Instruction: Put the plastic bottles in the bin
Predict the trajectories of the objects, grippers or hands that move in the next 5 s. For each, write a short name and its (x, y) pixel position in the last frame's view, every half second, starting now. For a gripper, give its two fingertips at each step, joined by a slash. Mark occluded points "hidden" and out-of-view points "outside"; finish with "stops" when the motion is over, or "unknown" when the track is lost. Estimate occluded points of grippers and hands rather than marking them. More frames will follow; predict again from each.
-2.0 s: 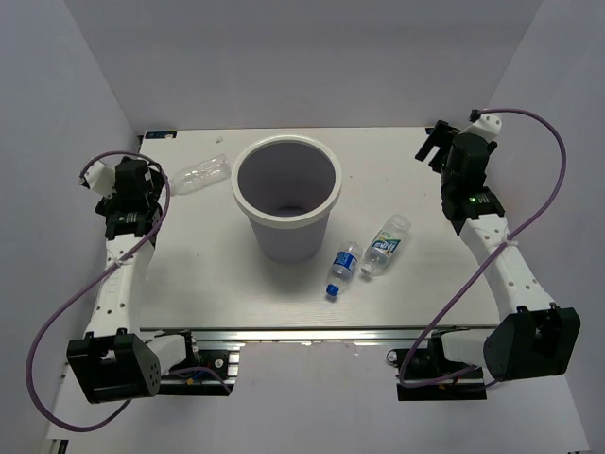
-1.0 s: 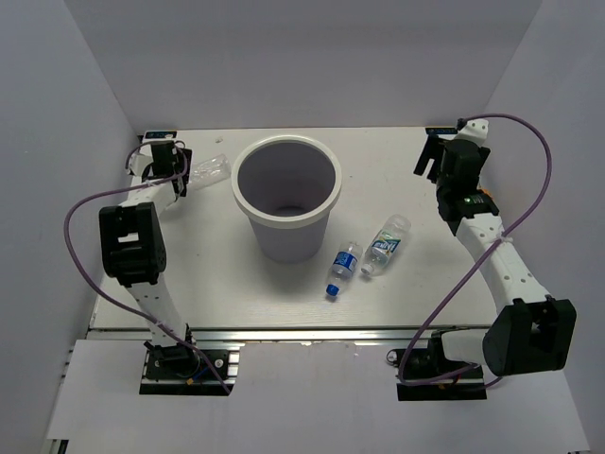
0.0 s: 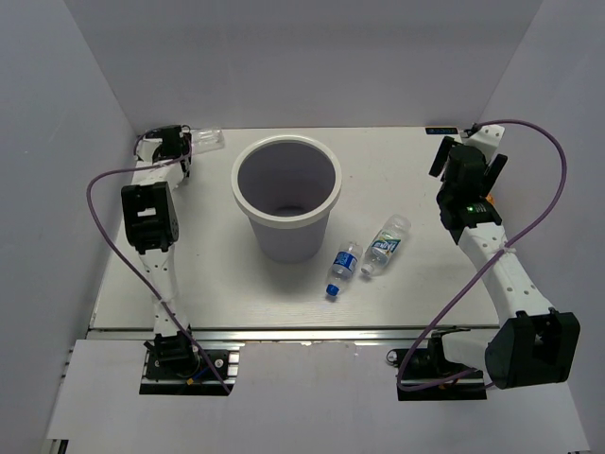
clear unlabelled plastic bottle: (190, 143) (193, 136) (201, 137) (206, 128) (213, 133) (217, 129) (228, 111) (272, 111) (311, 188) (298, 214) (296, 217)
robot's left gripper: (183, 165)/(184, 140) (187, 140)/(187, 124) (195, 141)/(196, 131) (189, 119)/(193, 110) (199, 124)/(205, 116) (205, 121)/(211, 115) (212, 99)/(219, 94) (267, 84)/(276, 84) (282, 137)/(305, 139) (211, 112)/(239, 103) (189, 169)/(214, 155)
robot's right gripper: (450, 159)/(483, 171) (443, 166)/(475, 176) (422, 162)/(454, 168) (415, 148)/(445, 155) (419, 145)/(450, 151) (417, 142)/(448, 147) (419, 134)/(451, 139) (424, 134)/(458, 139) (426, 157)/(458, 165) (405, 196)/(433, 208) (382, 227)/(409, 238)

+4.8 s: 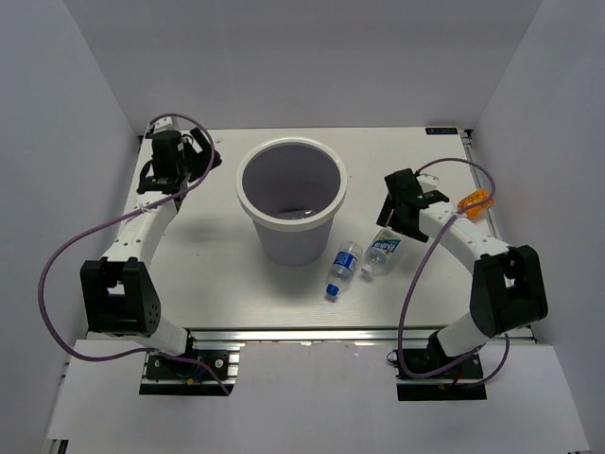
clear bottle with green and white label: (386, 245) (392, 225) (346, 176) (295, 167) (284, 200) stops
small bottle with blue label and cap: (343, 269) (343, 269) (343, 269) (343, 269) (343, 269) (343, 269) (343, 269) (358, 256) (331, 199) (307, 177) (299, 216)
robot's left gripper: (191, 168)/(216, 154) (188, 176)/(212, 161) (184, 189)/(208, 173) (183, 188)/(207, 171) (181, 186)/(205, 169) (180, 181)/(204, 164) (183, 182)/(206, 165) (176, 185)/(199, 168) (177, 184)/(200, 167) (175, 183)/(198, 165) (172, 183)/(195, 165)
robot's right gripper: (388, 225)/(416, 236) (383, 230)/(401, 237) (361, 105)/(386, 99) (281, 154)/(304, 132) (330, 141)/(363, 129) (380, 208)/(408, 216) (336, 250)/(360, 257) (352, 244)/(366, 247) (359, 136)/(381, 129) (289, 177)/(311, 156) (373, 126)/(406, 123)

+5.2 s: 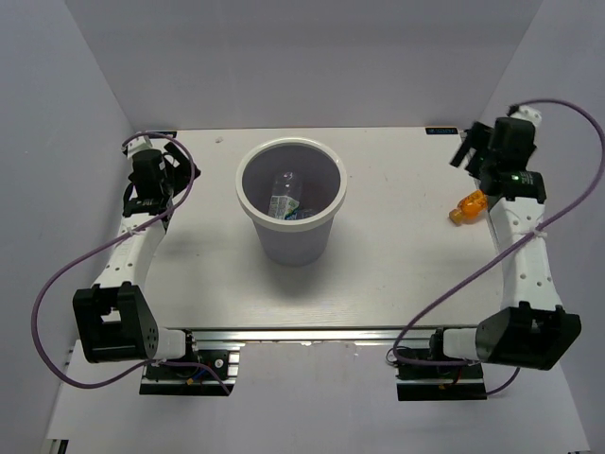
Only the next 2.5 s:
small orange bottle: (472, 206) (472, 206) (468, 203) (370, 200) (271, 197) (264, 199)
robot's right gripper: (462, 156)/(494, 170) (466, 194)/(490, 209) (455, 197)/(473, 209) (324, 120)/(344, 107) (294, 151)/(317, 132) (427, 167)/(460, 175)

